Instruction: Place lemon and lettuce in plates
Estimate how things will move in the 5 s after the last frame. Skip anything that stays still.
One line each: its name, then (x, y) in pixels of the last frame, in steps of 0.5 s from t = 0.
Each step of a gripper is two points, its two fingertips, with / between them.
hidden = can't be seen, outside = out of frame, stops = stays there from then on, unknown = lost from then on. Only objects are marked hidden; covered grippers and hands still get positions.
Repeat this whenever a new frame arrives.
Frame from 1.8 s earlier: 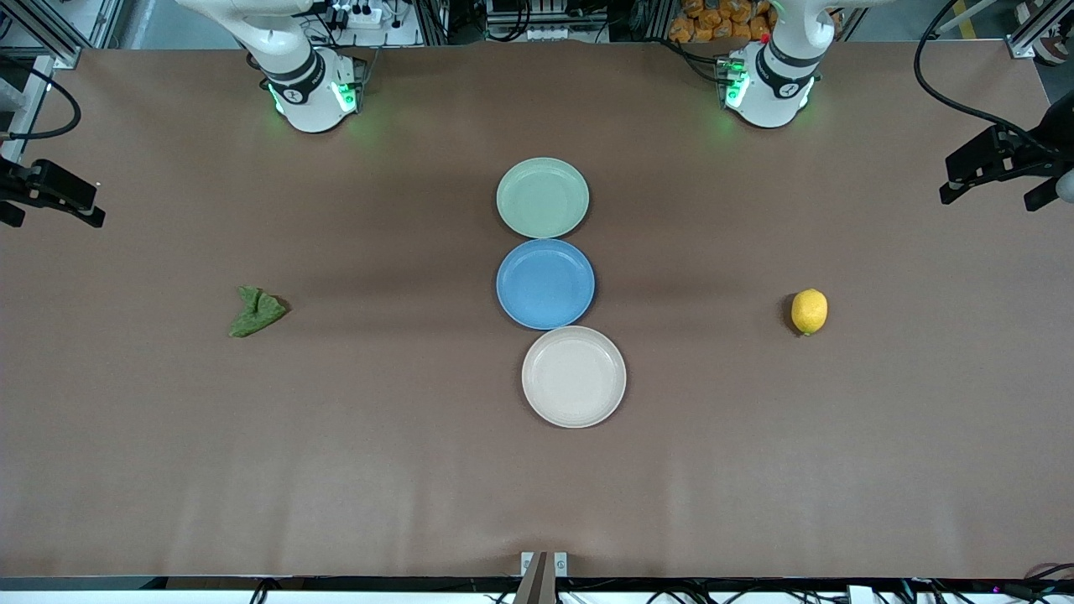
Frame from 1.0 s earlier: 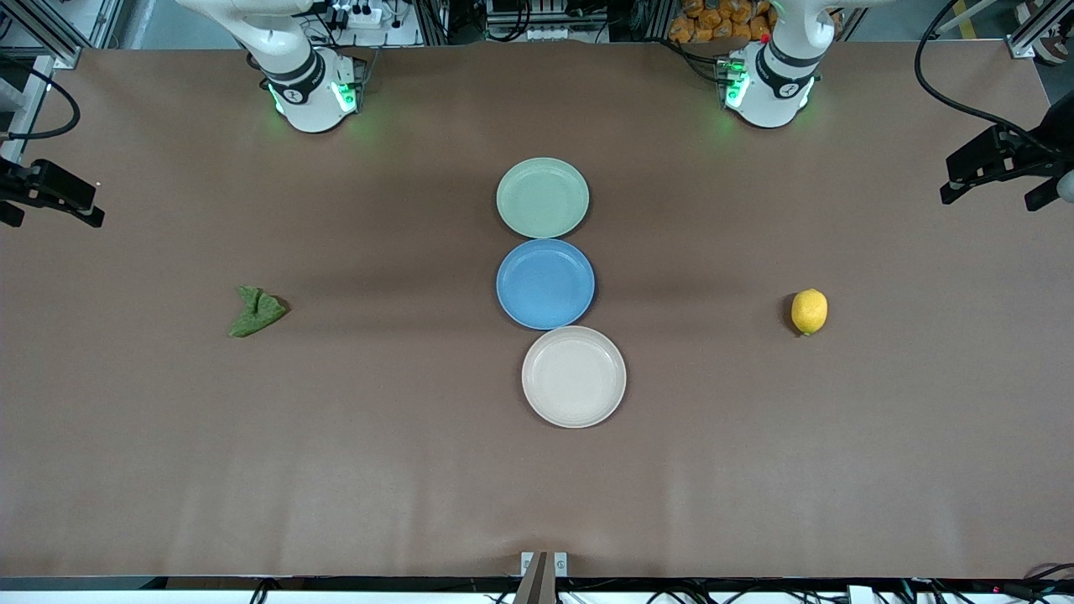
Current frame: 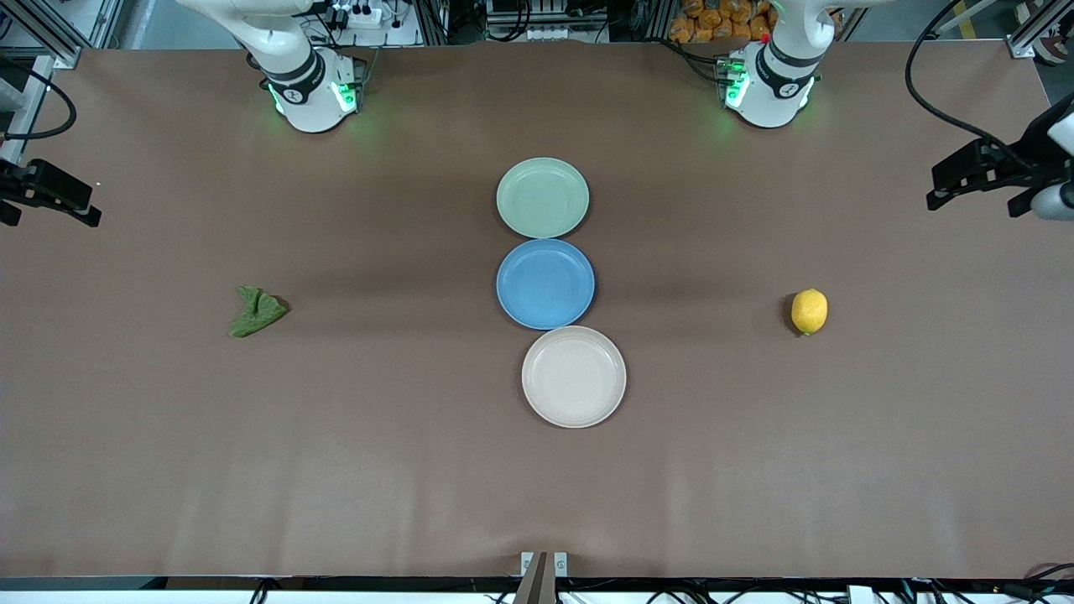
robot's left gripper: (931, 205)/(1005, 211) (907, 219)/(976, 225) (888, 240)/(954, 246) (874, 251)/(937, 257) (858, 266)/(918, 271) (842, 280)/(900, 286) (827, 288)/(883, 290) (800, 308)/(852, 307) (773, 320)/(820, 320) (779, 322)/(827, 327) (778, 312)/(825, 318)
robot's right gripper: (21, 219)/(95, 220) (19, 218)/(93, 219) (17, 217)/(91, 218) (19, 217)/(92, 218) (35, 229)/(105, 230) (57, 252)/(123, 254) (78, 278)/(138, 277) (133, 293)/(186, 293) (186, 300)/(233, 299) (205, 309)/(249, 308) (228, 312)/(269, 312)

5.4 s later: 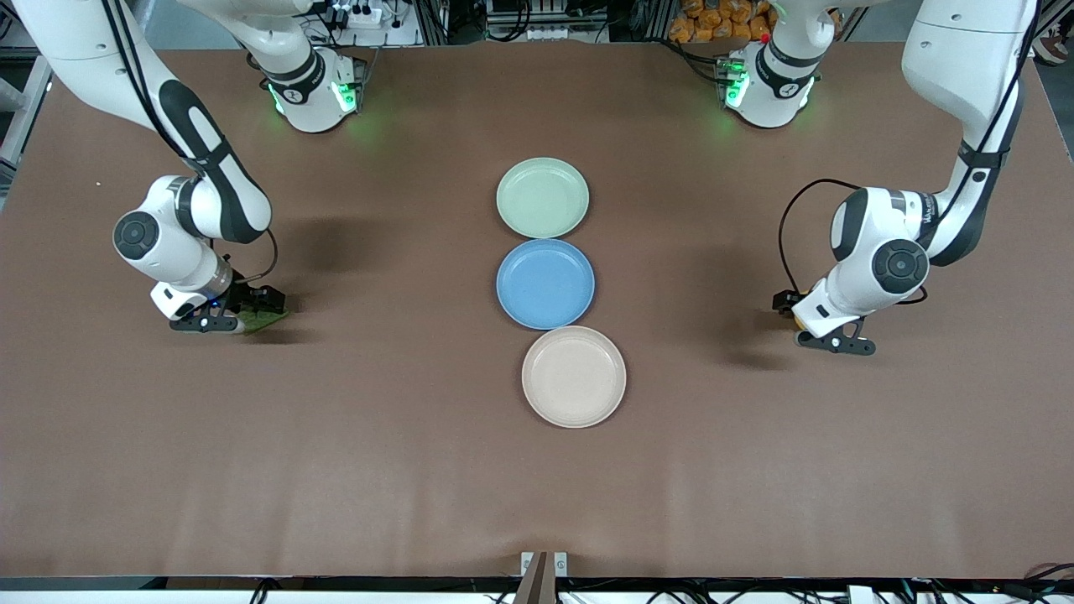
yellow lemon: (809, 310) (809, 312) (812, 319) (817, 326) (834, 327) (789, 323) (736, 317) (684, 312) (649, 329) (614, 347) (588, 360)
green lettuce leaf: (257, 312) (253, 312) (246, 315) (244, 317) (298, 317) (362, 281) (427, 242) (492, 202) (508, 202) (523, 203) (534, 203)
robot's left gripper: (783, 311)/(828, 317) (786, 306)/(830, 312) (794, 309)/(824, 313) (800, 318)/(834, 322) (817, 318)/(855, 320) (814, 314)/(854, 309) (744, 303)/(780, 291) (668, 308)/(702, 295) (614, 336)/(646, 326) (574, 356)/(604, 348) (566, 361)/(599, 351)
robot's right gripper: (238, 309)/(278, 309) (258, 306)/(267, 307) (250, 301)/(251, 301) (254, 299)/(256, 299) (313, 300)/(315, 301) (376, 280)/(378, 280) (451, 231)/(453, 231) (498, 187)/(500, 187) (526, 176)/(528, 176) (531, 177)/(536, 178) (518, 173)/(553, 174)

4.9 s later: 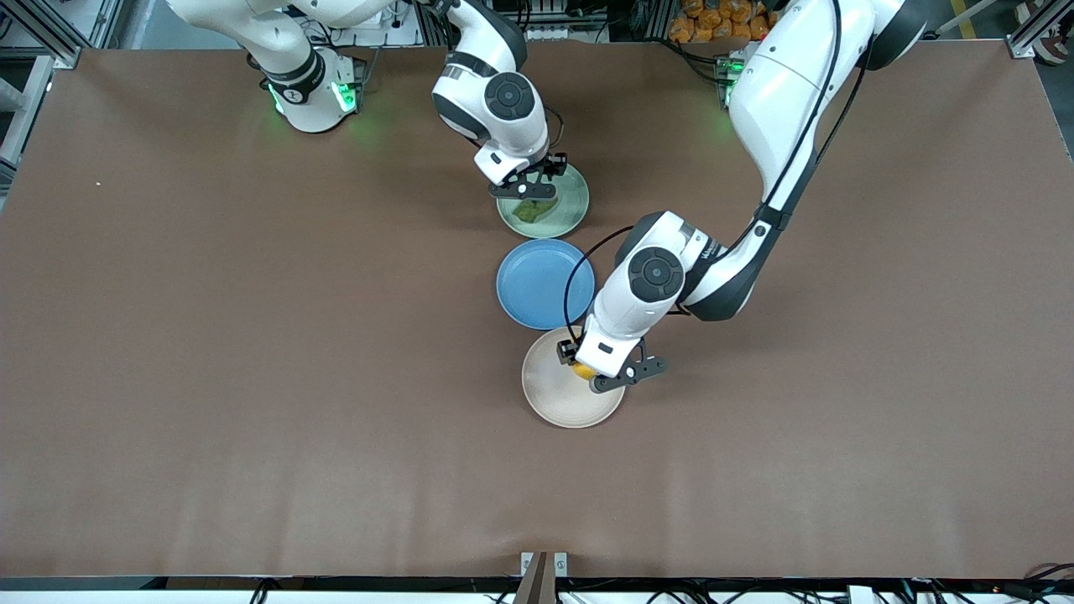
robot's left gripper: (569, 359)/(598, 350) (571, 380)/(616, 366) (710, 347)/(774, 339) (886, 277)/(963, 267) (903, 242)/(983, 233) (925, 239)/(1007, 233) (934, 238)/(1015, 231) (925, 236)/(1006, 230) (909, 222)/(986, 218) (895, 207)/(969, 207) (894, 207)/(967, 207)
robot's right gripper: (522, 174)/(550, 175) (507, 169)/(550, 172) (457, 175)/(503, 182) (347, 217)/(397, 228) (251, 255)/(305, 263) (177, 277)/(235, 278) (95, 270)/(161, 273) (52, 247)/(125, 251) (31, 236)/(107, 241) (21, 241)/(97, 247) (20, 243)/(97, 249)

